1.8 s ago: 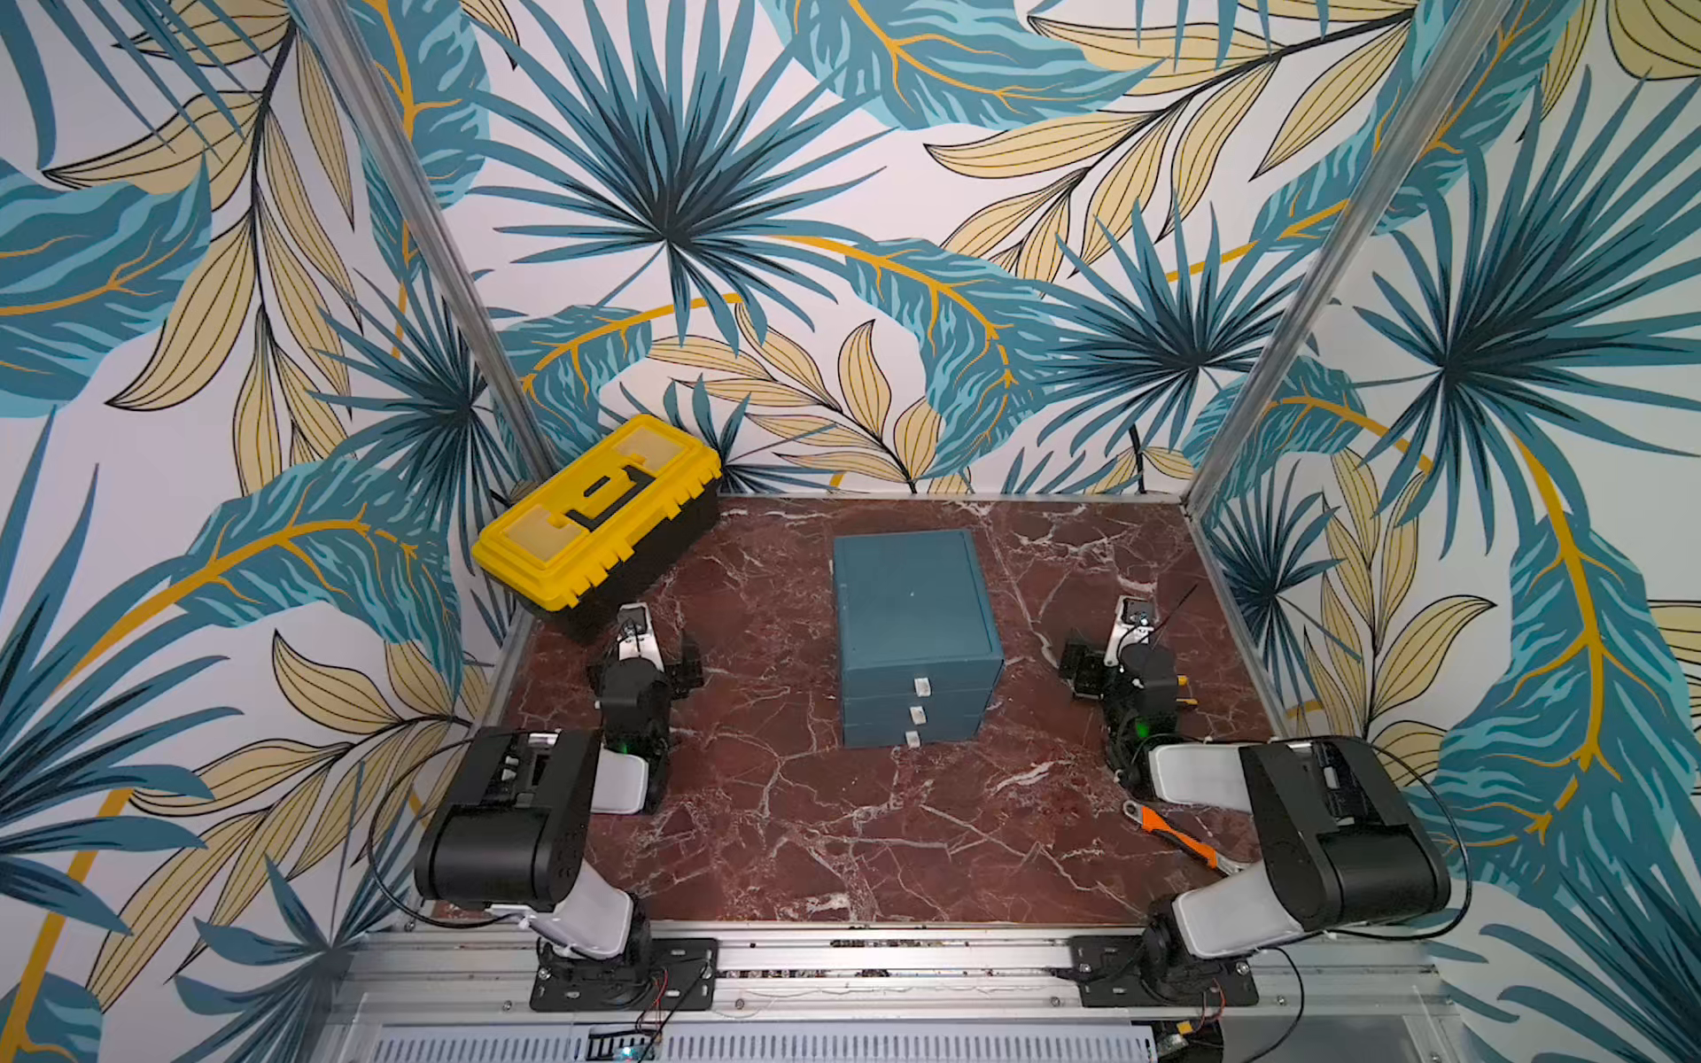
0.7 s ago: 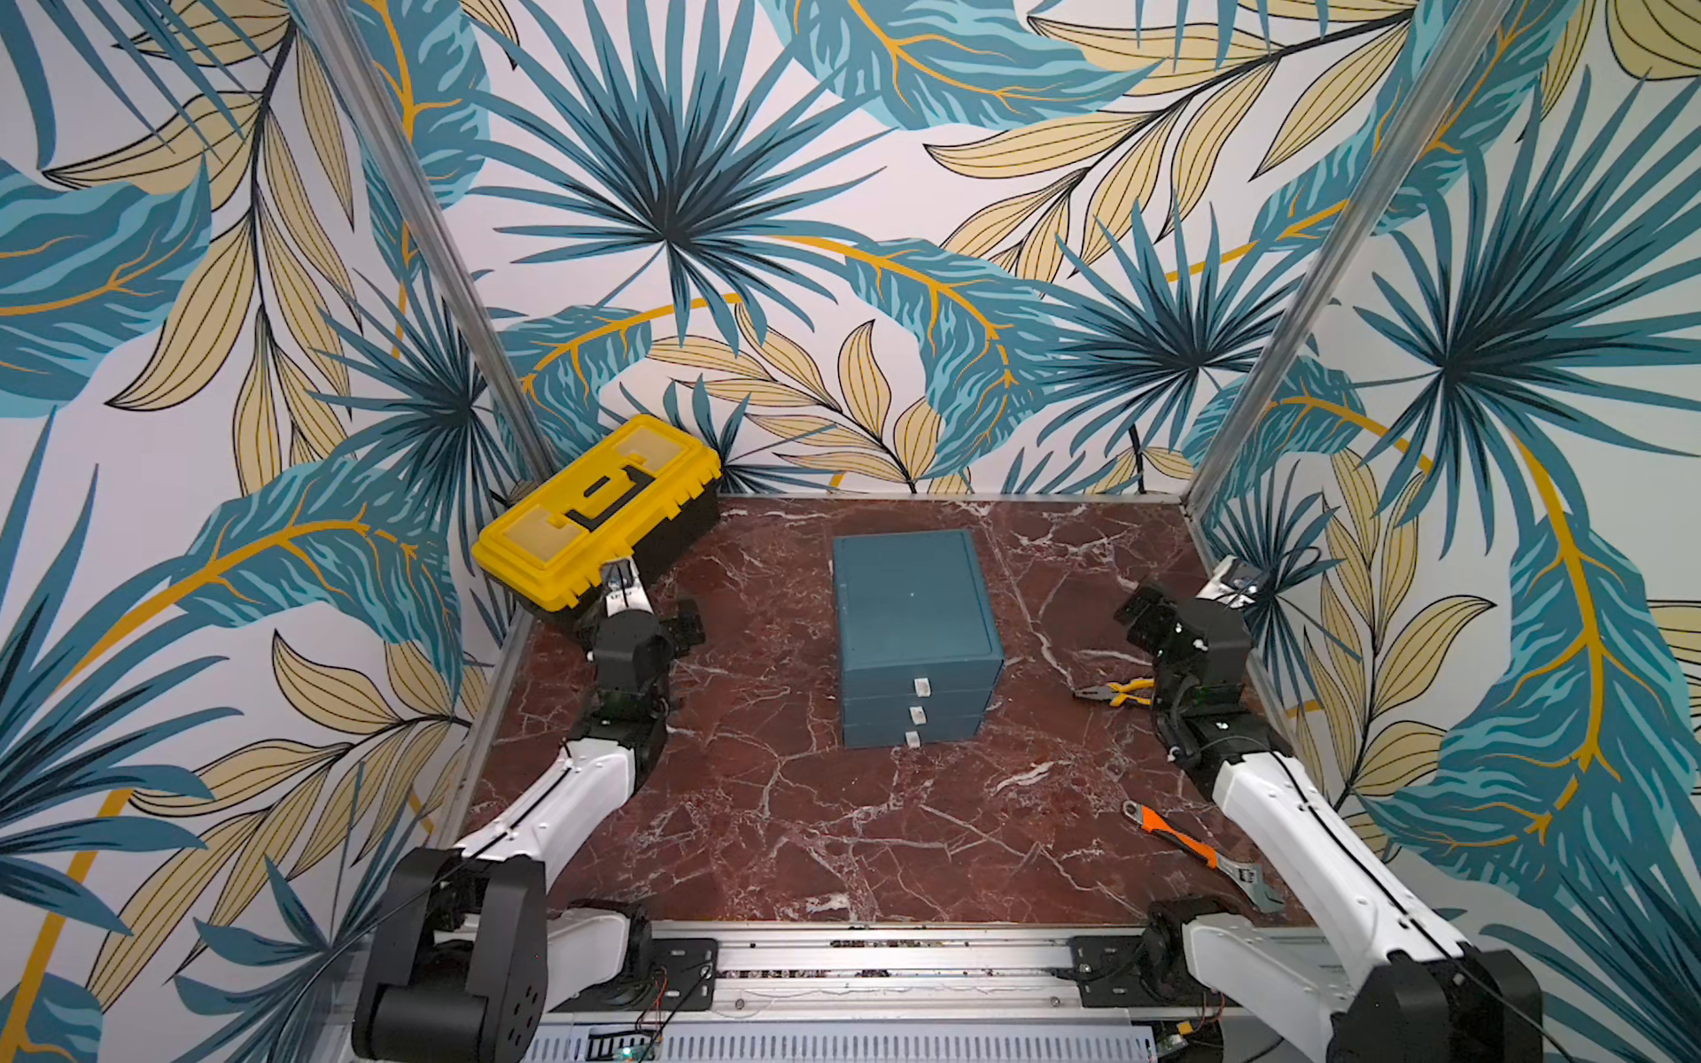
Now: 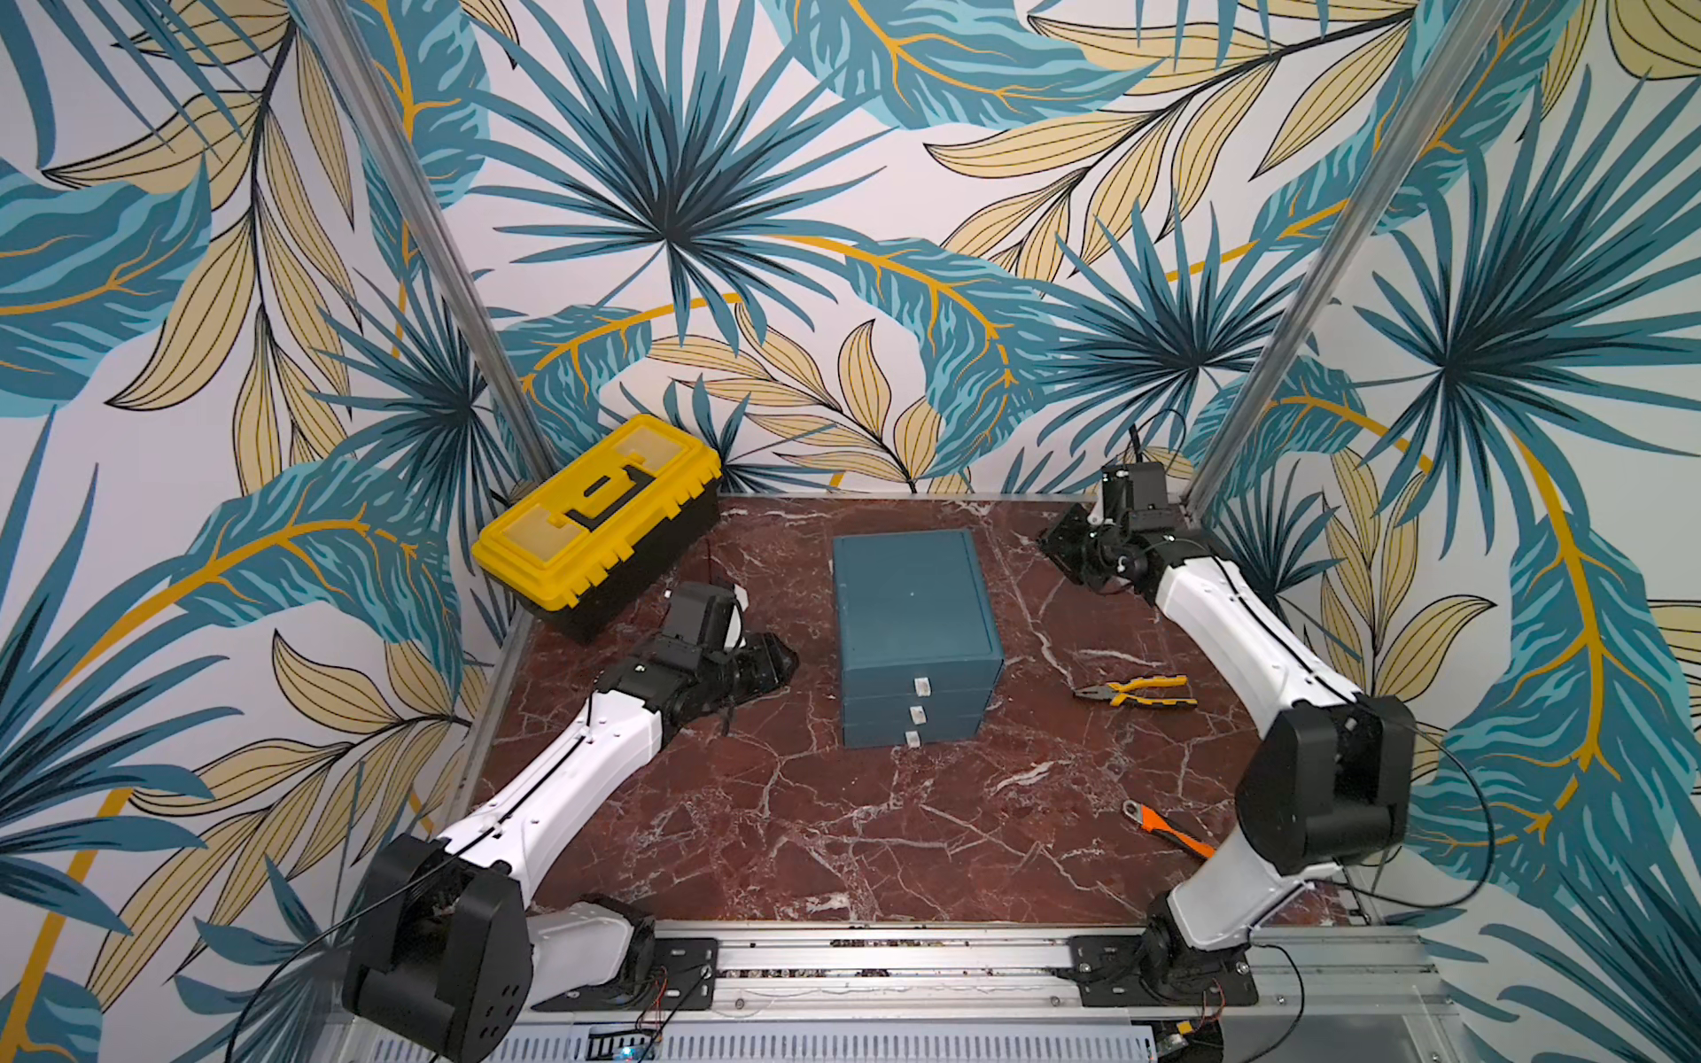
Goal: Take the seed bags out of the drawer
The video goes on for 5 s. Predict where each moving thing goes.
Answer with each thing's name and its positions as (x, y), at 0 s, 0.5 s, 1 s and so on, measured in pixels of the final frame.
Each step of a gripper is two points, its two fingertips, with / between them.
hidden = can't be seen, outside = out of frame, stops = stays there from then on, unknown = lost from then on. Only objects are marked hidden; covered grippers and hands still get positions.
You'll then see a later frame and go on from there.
teal drawer with white pull tab: (917, 614) (914, 614) (893, 622) (892, 622) (891, 622) (890, 622) (890, 622) (901, 632) (922, 652) (948, 681) (959, 693)
seed bag with orange flower picture: hidden hidden hidden hidden hidden hidden hidden hidden (937, 676) (957, 703) (967, 714)
robot's left gripper: (772, 671)/(797, 660) (806, 690)/(829, 680) (810, 699)/(835, 690) (762, 709)/(791, 700) (783, 586)/(832, 577) (762, 606)/(826, 611) stops
robot's right gripper: (1036, 537)/(1049, 550) (957, 562)/(969, 573) (898, 565)/(909, 575) (960, 557)/(981, 579) (1008, 646)/(1025, 673) (962, 664)/(975, 688) (956, 658)/(963, 672) (958, 662)/(958, 662) (991, 695)/(992, 695) (1016, 735)/(1016, 736) (1024, 749)/(1024, 750)

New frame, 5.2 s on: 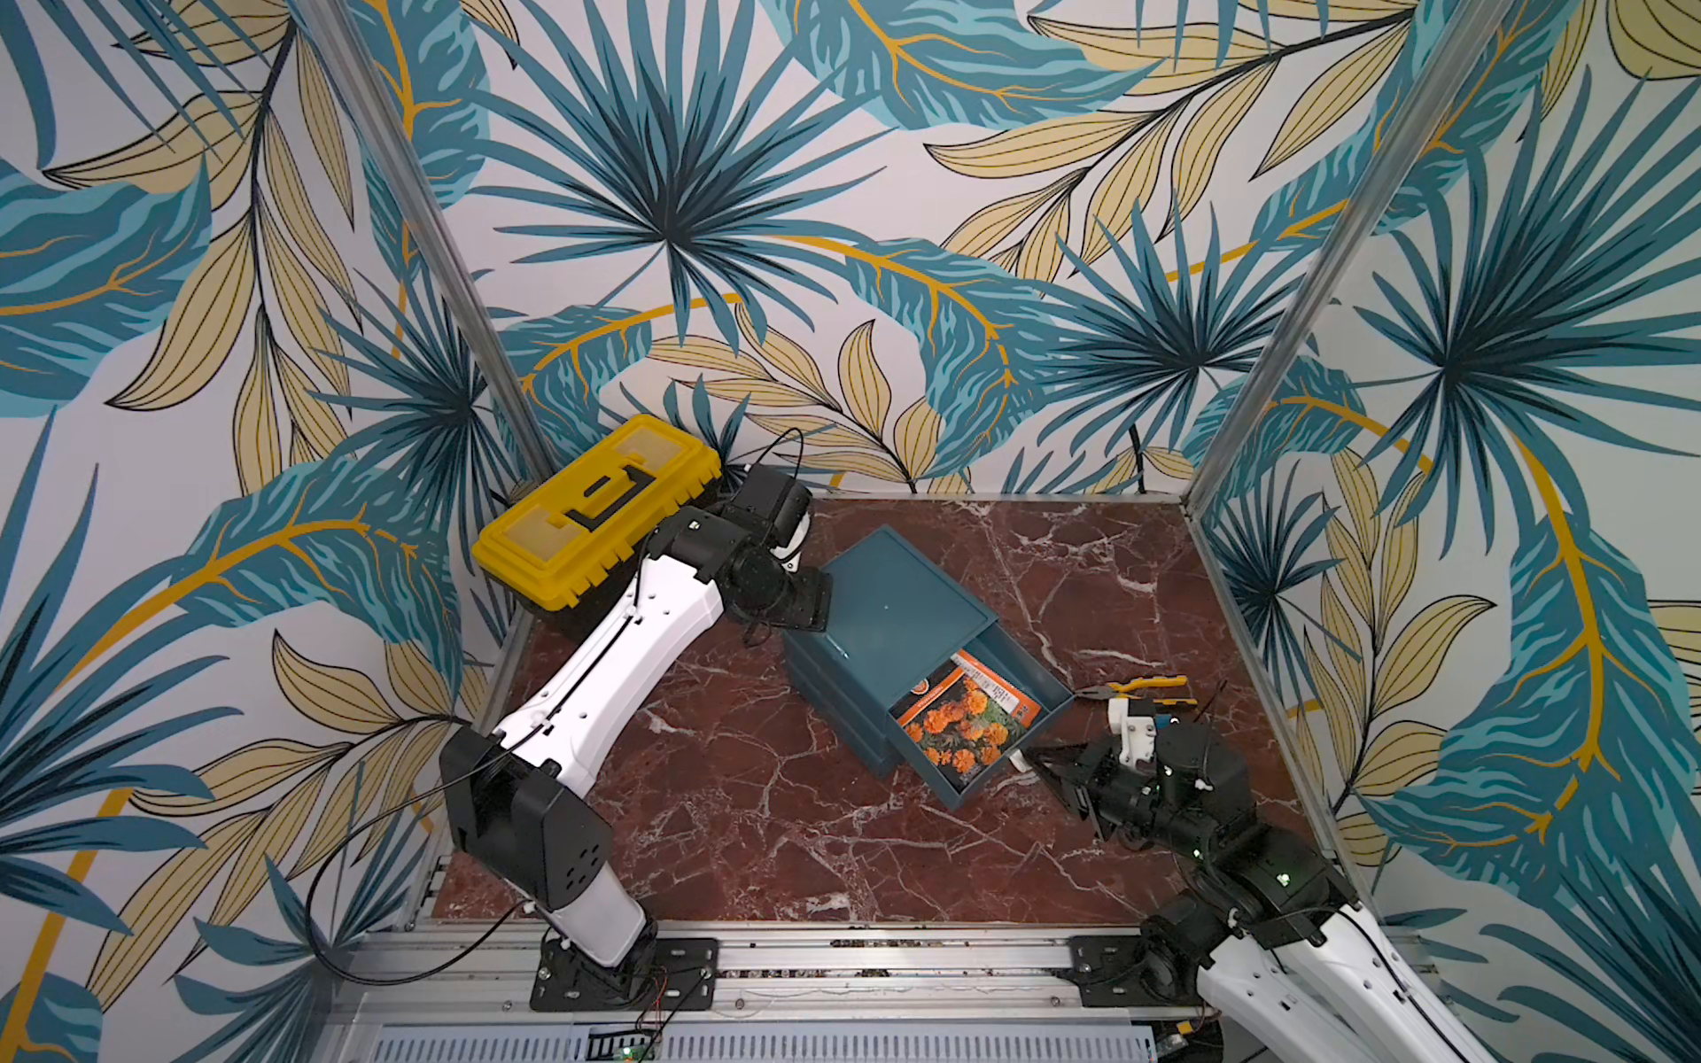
robot's left gripper: (773, 611)/(827, 616) (774, 611)/(828, 615) (773, 603)/(830, 607) (762, 542)/(825, 542) (747, 633)/(807, 613) (785, 656)/(834, 623) (802, 650)/(845, 622) stops
robot's right gripper: (1027, 754)/(1027, 755) (1028, 754)/(1038, 774) (1075, 764)/(1103, 791) (1114, 672)/(1177, 697) (1000, 625)/(1045, 624) (977, 665)/(1009, 658) (974, 691)/(1002, 683) (968, 695)/(992, 688) (965, 695)/(989, 689) (958, 699)/(971, 696) (959, 701)/(959, 701)

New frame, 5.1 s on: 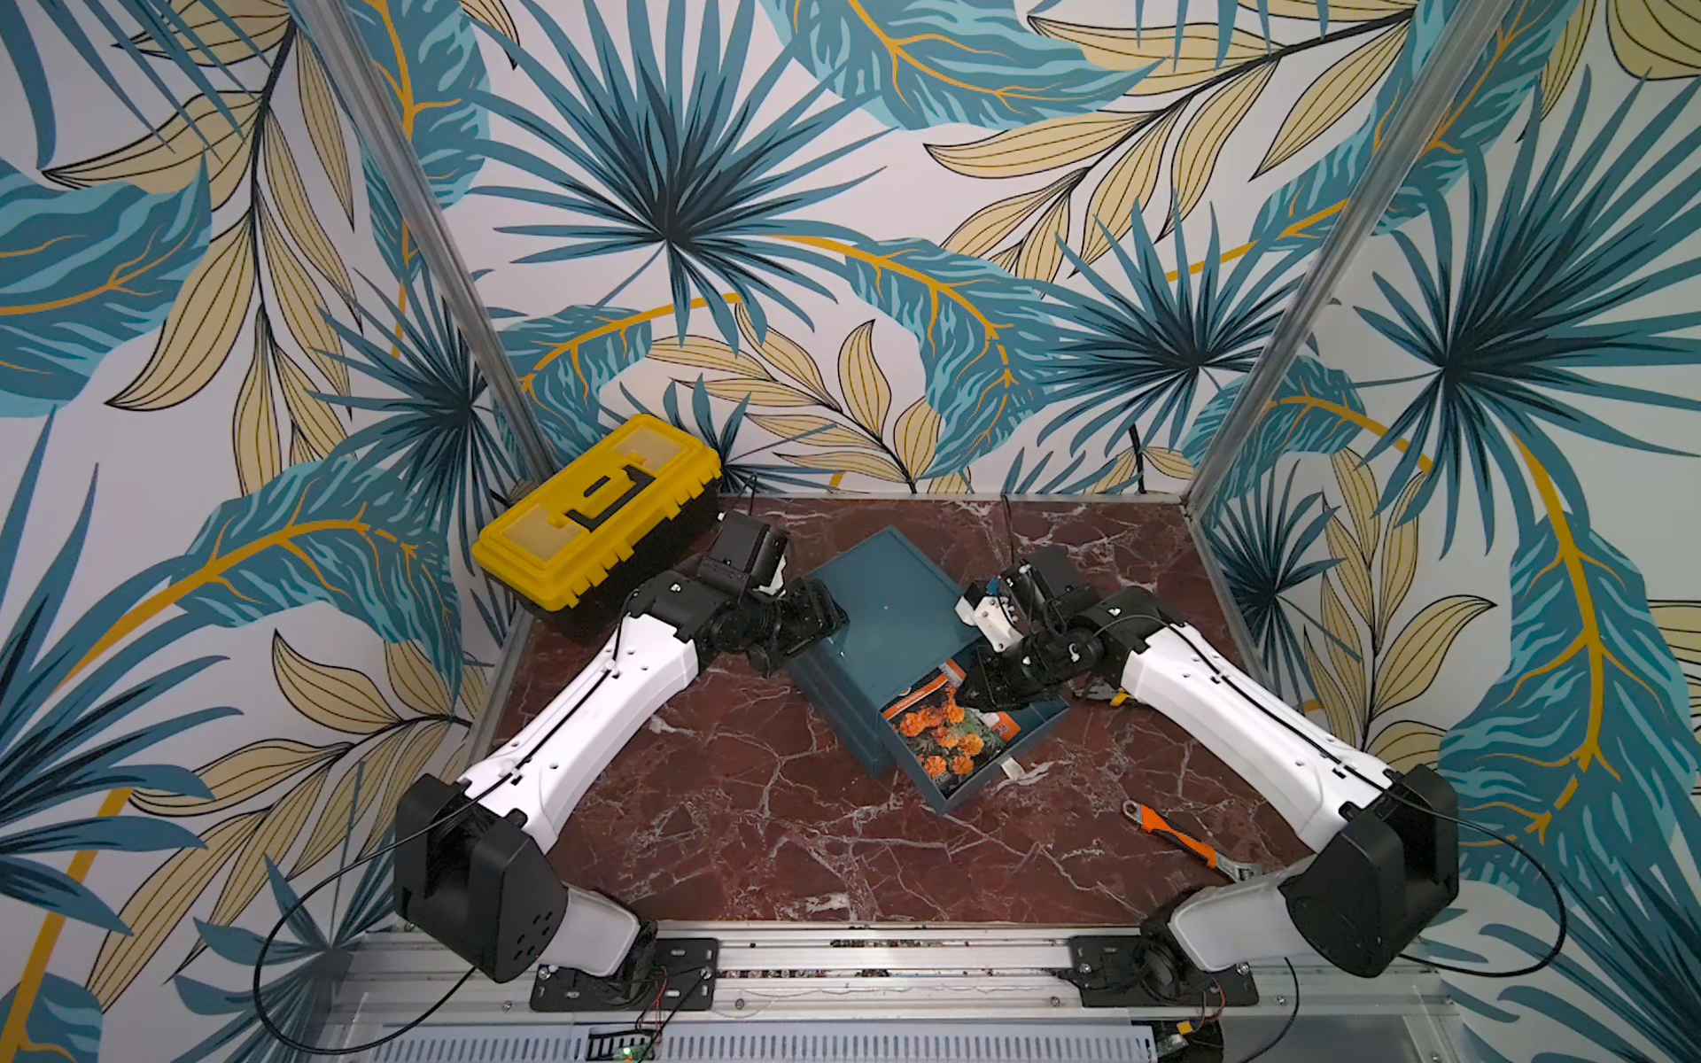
seed bag with orange flower picture: (952, 720) (946, 715) (948, 717) (955, 716) (970, 718) (1000, 730) (1032, 666) (1043, 589) (1044, 570) (1037, 609) (1037, 622)
robot's right gripper: (958, 701)/(958, 701) (958, 687)/(958, 687) (964, 693)/(965, 693) (991, 687)/(992, 687) (1011, 695)/(1012, 696) (1047, 710)/(1048, 710) (1083, 657)/(1083, 657) (1093, 518)/(1094, 519) (1076, 552)/(1077, 553) (1078, 598)/(1089, 604) (1109, 545)/(1149, 563)

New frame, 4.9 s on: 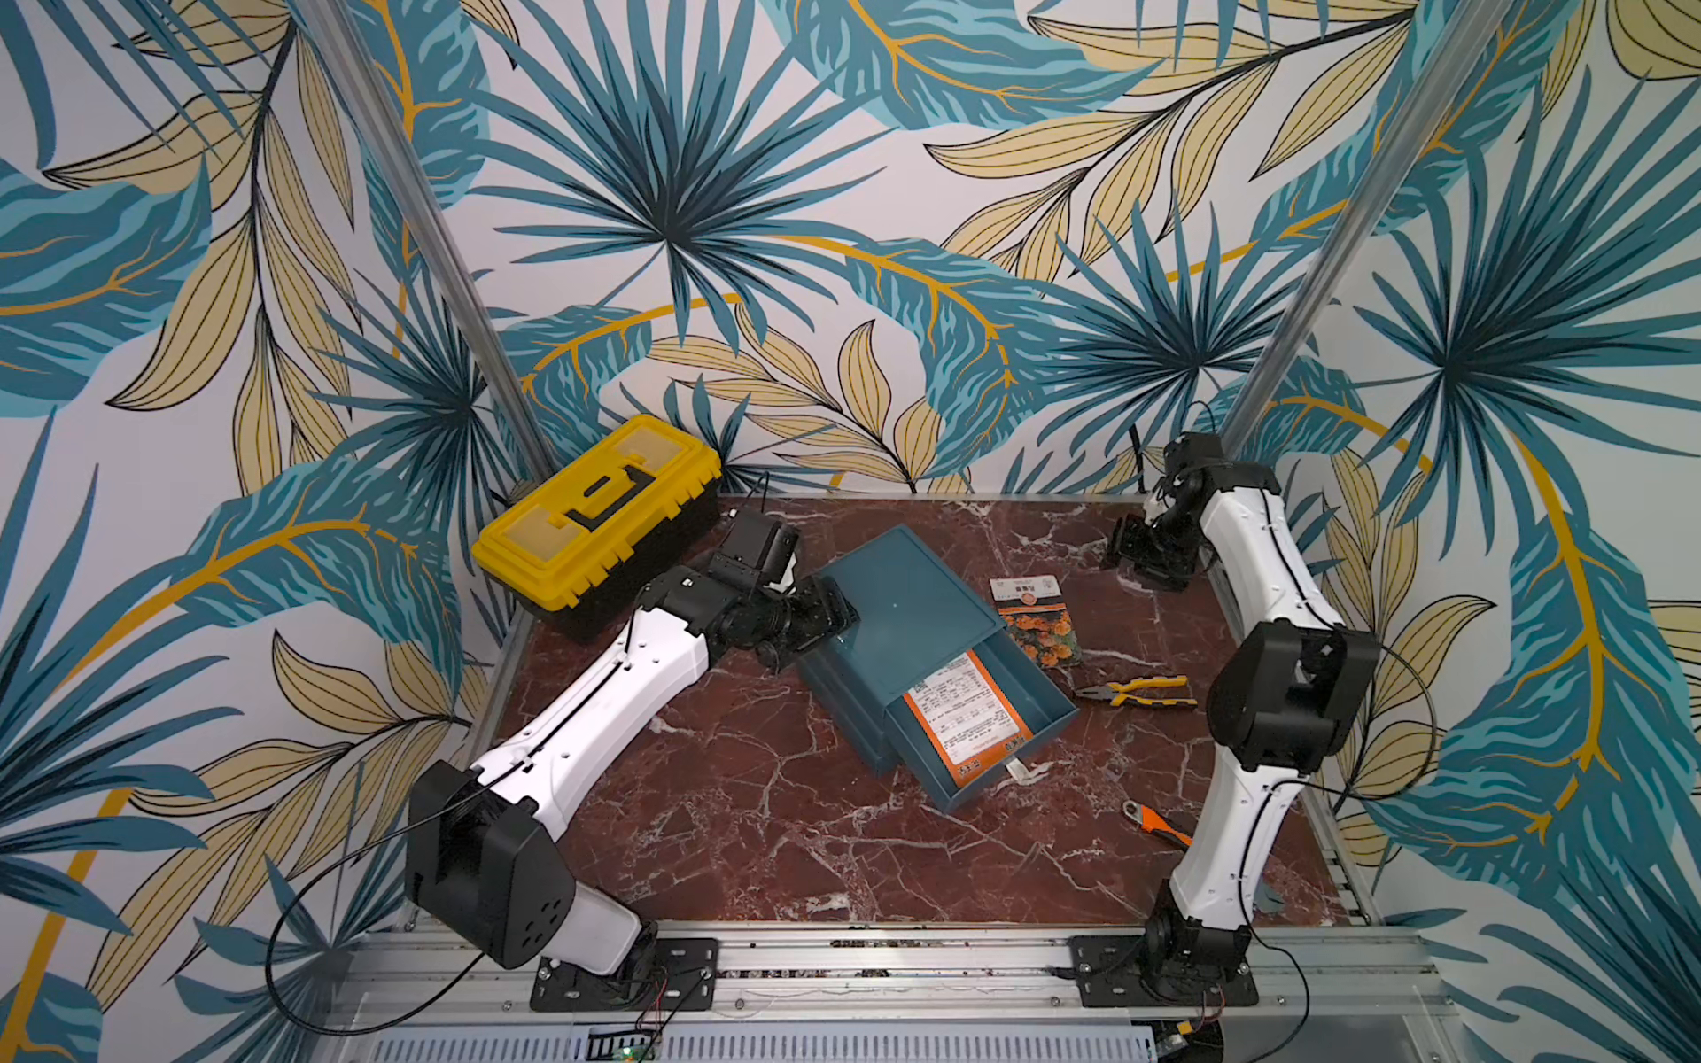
robot's right gripper: (1103, 567)/(1143, 583) (1049, 558)/(1084, 568) (1008, 678)/(1048, 679) (989, 686)/(1028, 684) (984, 696)/(1026, 692) (967, 700)/(1017, 693) (965, 697)/(1016, 691) (966, 696)/(1017, 691) (966, 695)/(999, 694) (971, 705)/(983, 705) (979, 707)/(979, 707)

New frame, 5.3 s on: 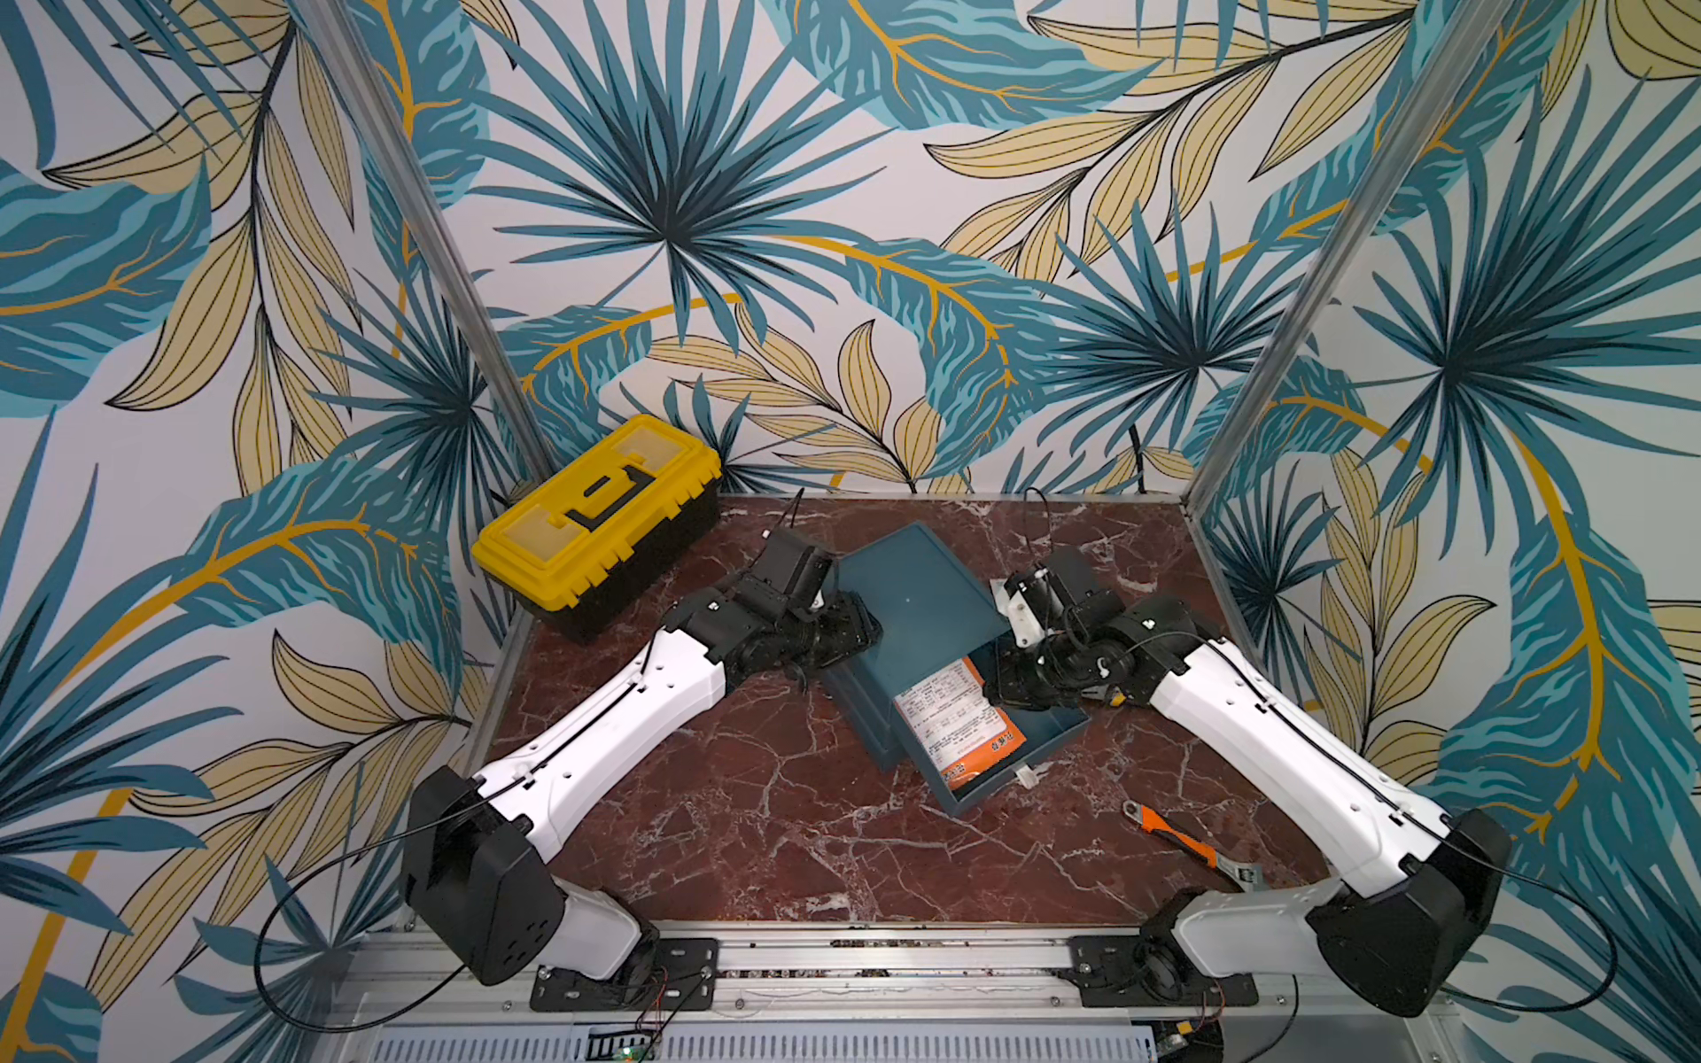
orange seed bag with white label: (960, 723) (964, 713) (985, 719) (1022, 717) (1063, 649) (1116, 553) (1076, 568) (1050, 600) (1071, 617) stops
robot's right gripper: (986, 691)/(987, 691) (992, 681)/(992, 681) (1021, 690)/(1021, 690) (1063, 710)/(1064, 710) (1107, 648)/(1108, 648) (1161, 546)/(1161, 546) (1106, 561)/(1107, 561) (1077, 603)/(1077, 603) (1097, 584)/(1141, 597) (1122, 591)/(1165, 610) (1135, 700)/(1137, 702)

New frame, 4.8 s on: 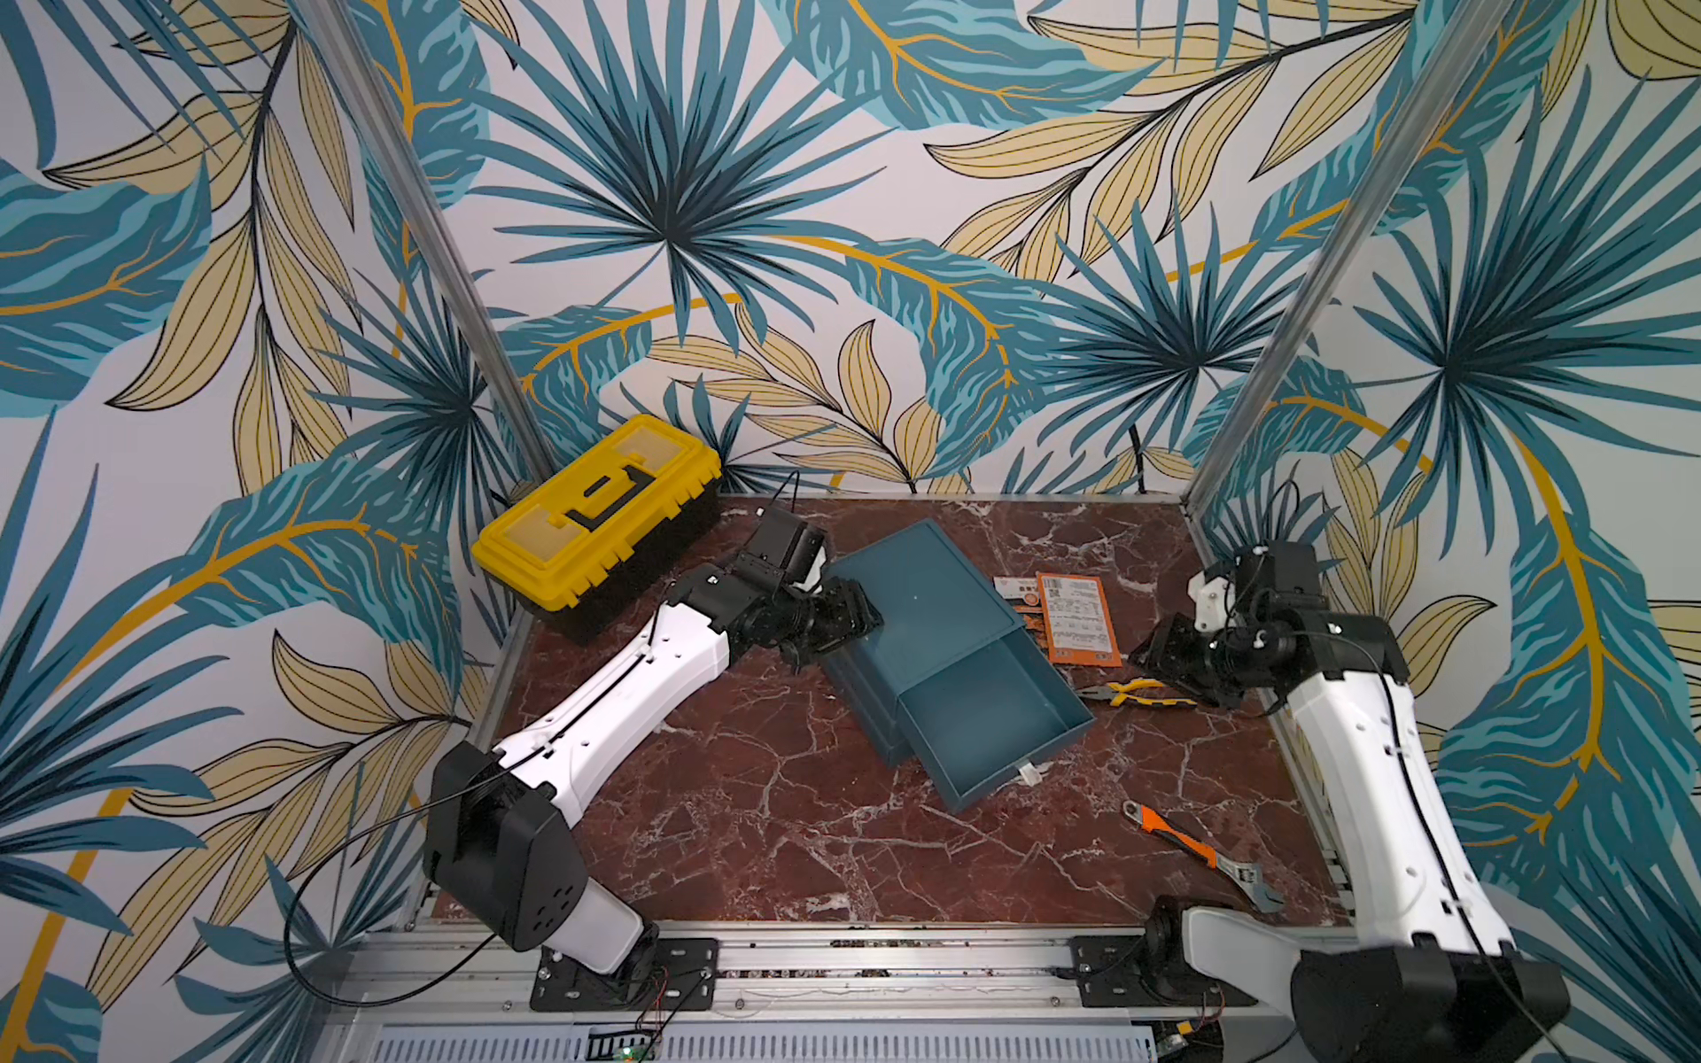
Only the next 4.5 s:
teal drawer with white pull tab: (983, 699) (983, 699) (983, 699) (981, 694) (970, 676) (939, 640) (915, 610) (904, 595) stops
robot's right gripper: (1131, 657)/(1158, 672) (1115, 745)/(1115, 746) (1084, 768)/(1084, 768) (1055, 750)/(1055, 750) (1035, 733)/(1035, 733) (1003, 690)/(1003, 690) (967, 664)/(968, 665) (946, 651)/(946, 651) (962, 697)/(978, 708) (940, 684)/(955, 707)

